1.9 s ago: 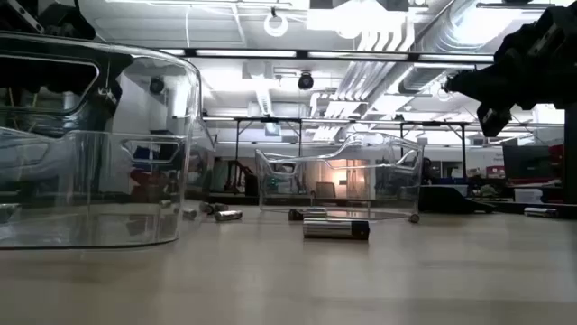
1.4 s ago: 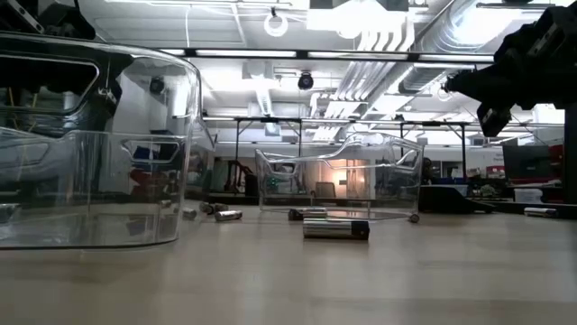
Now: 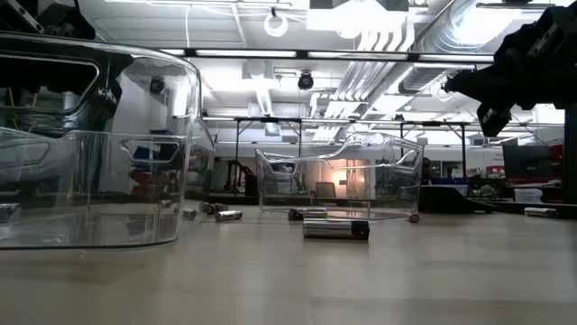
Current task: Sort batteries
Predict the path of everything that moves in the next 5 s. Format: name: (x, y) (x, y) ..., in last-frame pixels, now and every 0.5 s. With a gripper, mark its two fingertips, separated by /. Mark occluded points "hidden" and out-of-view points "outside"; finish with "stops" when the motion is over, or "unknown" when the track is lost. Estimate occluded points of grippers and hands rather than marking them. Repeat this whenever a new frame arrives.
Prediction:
silver and black battery: (335, 229) (335, 229) (335, 229) (335, 229) (335, 229) (335, 229) (335, 229) (335, 229) (346, 217) (325, 85) (360, 209)
robot's left gripper: (131, 61)/(131, 61) (131, 61)/(131, 61) (131, 61)/(131, 60) (131, 61)/(131, 60) (132, 50)/(132, 50) (141, 21)/(141, 21) (148, 21)/(148, 21) (150, 32)/(150, 32) (150, 23)/(150, 23) (171, 9)/(171, 9) (220, 22)/(220, 22)
robot's right gripper: (450, 87)/(450, 87) (450, 87)/(450, 87) (450, 87)/(450, 87) outside (401, 8)/(401, 8) (423, 9)/(423, 9) (349, 135)/(347, 153) (331, 227)/(333, 228) (330, 203)/(332, 203) (326, 91)/(328, 92) (366, 116)/(371, 119)

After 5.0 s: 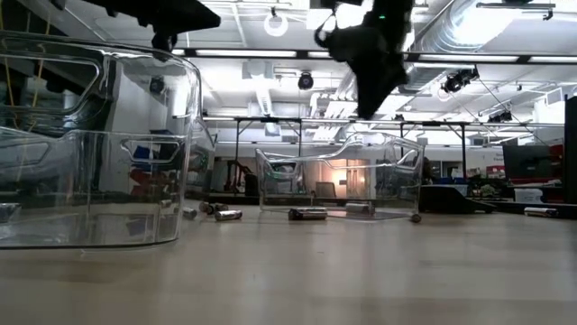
clear plastic bin: (339, 179) (340, 179) (325, 181) (325, 181) (325, 181) (325, 181) (325, 181) (327, 181) stops
silver and black battery: (360, 209) (384, 209) (373, 207) (374, 207) (374, 207) (374, 207) (374, 206) (372, 206) stops
silver and black battery: (416, 218) (417, 218) (417, 218) (417, 218) (432, 214) (412, 167) (364, 115) (356, 150) (349, 186) (342, 207) (347, 206)
robot's left gripper: (220, 22)/(220, 22) (221, 28)/(221, 28) (221, 36)/(221, 36) (215, 51)/(215, 51) (215, 51)/(215, 51) (213, 56)/(213, 56) (211, 58)/(211, 58) (210, 61)/(210, 61) (207, 65)/(207, 65) (204, 70)/(204, 70) (202, 73)/(202, 73)
robot's right gripper: (366, 116)/(371, 119) (445, 144)/(445, 145) (388, 158)/(388, 158) (407, 179)/(418, 183) (412, 225)/(434, 226) (436, 155)/(437, 156) (328, 114)/(338, 121) (294, 94)/(299, 107) (314, 172)/(314, 172) (288, 158)/(288, 158) (310, 205)/(310, 203)

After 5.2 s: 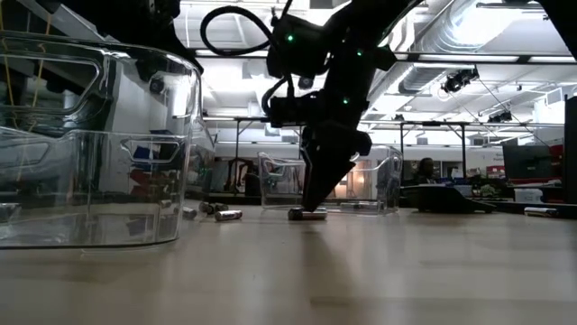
silver and black battery: (307, 214) (312, 215) (292, 139) (312, 199) (326, 202) (335, 203) stops
silver and black battery: hidden (296, 214) (281, 213) (271, 212) (276, 212) (277, 212) (292, 166) (319, 151) (338, 203) stops
robot's left gripper: (202, 73)/(202, 73) (202, 73)/(202, 73) (202, 73)/(202, 73) (202, 73)/(202, 73) (206, 66)/(206, 66) (206, 59)/(206, 59) outside (192, 61)/(192, 61) (176, 126)/(181, 123) (159, 188)/(172, 188) (158, 213)/(170, 214)
robot's right gripper: (309, 209)/(307, 206) (314, 228)/(310, 223) (286, 143)/(286, 143) (287, 127)/(297, 132) (268, 175)/(270, 176) (284, 227)/(281, 223) (270, 157)/(270, 157) (326, 134)/(327, 134) (338, 140)/(347, 141) (350, 118)/(359, 119) (390, 56)/(401, 59)

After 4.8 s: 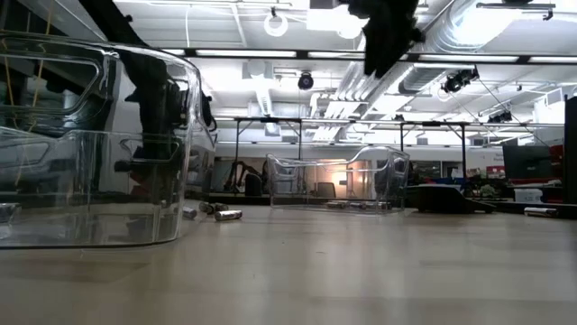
copper and black battery: (168, 205) (165, 205) (156, 89) (134, 157) (119, 211) (126, 211) (133, 210) (144, 210) (156, 209) stops
copper and black battery: (203, 207) (203, 207) (203, 207) (203, 207) (203, 207) (203, 207) (200, 207) (190, 207) (176, 207) (171, 206) (157, 92)
robot's left gripper: (161, 208)/(175, 207) (163, 202)/(165, 202) (163, 81)/(163, 78) (151, 90)/(137, 70) (206, 155)/(218, 146) (205, 202)/(219, 198) (194, 201)/(208, 201) (172, 197)/(183, 200) (188, 210)/(202, 209) (192, 206)/(194, 206) (190, 84)/(190, 83)
robot's right gripper: (369, 76)/(379, 78) (416, 34)/(429, 36) (415, 18)/(429, 23) (413, 21)/(427, 25) (410, 20)/(424, 25) stops

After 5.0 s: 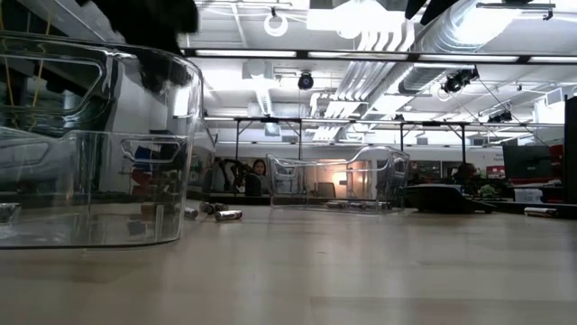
clear plastic bin: (96, 146) (96, 146) (96, 146) (96, 146) (95, 146) (88, 142) (77, 150) (70, 160) stops
copper and black battery: (157, 92) (127, 180) (118, 215) (120, 215) (120, 215) (113, 214) (124, 209) (140, 204) stops
copper and black battery: (216, 209) (216, 209) (216, 209) (209, 209) (199, 209) (197, 209) (198, 209) (199, 209) (197, 209) (195, 209) hidden
robot's left gripper: (190, 84)/(190, 83) (186, 77)/(179, 62) (215, 167)/(229, 162) (221, 207)/(237, 205) (215, 187)/(226, 186) (193, 199)/(194, 197) (207, 197)/(207, 198) (217, 171)/(217, 169) (198, 211)/(198, 209) (195, 212)/(195, 212) (209, 112)/(209, 110)

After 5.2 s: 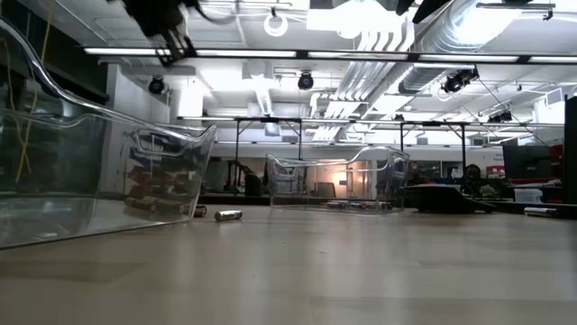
clear plastic bin: (70, 160) (70, 160) (71, 160) (72, 160) (72, 160) (72, 160) (136, 159) (204, 158) (282, 159) (367, 164) (389, 165)
copper and black battery: (165, 206) (165, 206) (166, 206) (169, 207) (170, 207) (170, 207) (235, 209) (306, 212) (380, 214) (457, 215) (478, 215)
copper and black battery: (141, 204) (141, 204) (142, 204) (146, 205) (146, 205) (146, 205) (218, 209) (294, 213) (372, 215) (450, 216) (471, 217)
copper and black battery: hidden hidden hidden (86, 219) (86, 219) (86, 219) (174, 220) (268, 222) (354, 222) (434, 221) (455, 221)
silver and black battery: (228, 216) (228, 216) (228, 216) (228, 216) (228, 216) (228, 216) (275, 215) (325, 215) hidden hidden hidden
robot's left gripper: (170, 23)/(168, 18) outside outside (100, 49)/(87, 15) (119, 40)/(119, 39) (117, 55)/(117, 55) (125, 57)/(125, 57) (128, 59)/(128, 59) (128, 59)/(128, 59) (161, 72)/(161, 72) (181, 168)/(173, 170)
robot's right gripper: (399, 17)/(414, 23) (399, 17)/(414, 23) (399, 17)/(414, 23) outside/(355, 4) (223, 42)/(223, 43) (182, 126)/(182, 126) (260, 150)/(260, 150) (333, 162)/(333, 162) (411, 166)/(411, 166) (450, 120)/(450, 120) (391, 45)/(391, 46)

